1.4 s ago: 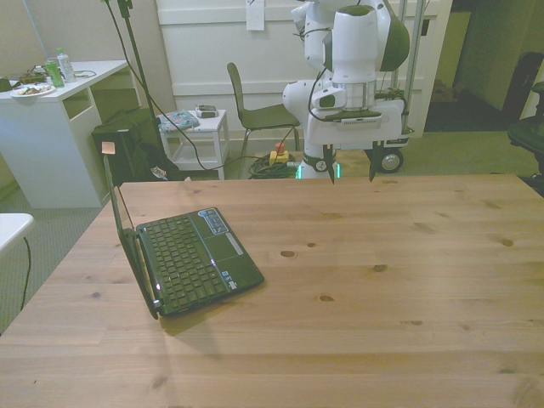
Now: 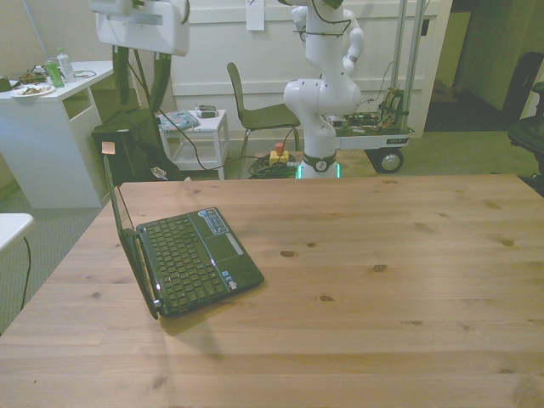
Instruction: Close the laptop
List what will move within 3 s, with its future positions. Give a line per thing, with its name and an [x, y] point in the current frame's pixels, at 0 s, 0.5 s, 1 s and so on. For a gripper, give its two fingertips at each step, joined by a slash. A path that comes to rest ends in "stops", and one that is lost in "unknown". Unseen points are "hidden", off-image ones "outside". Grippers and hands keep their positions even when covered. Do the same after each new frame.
gripper: [122, 99]/[151, 107] [71, 125]/[93, 135] [67, 163]/[94, 174] [87, 174]/[110, 182] [100, 174]/[115, 179] [112, 180]/[113, 181] [182, 222]/[182, 222]

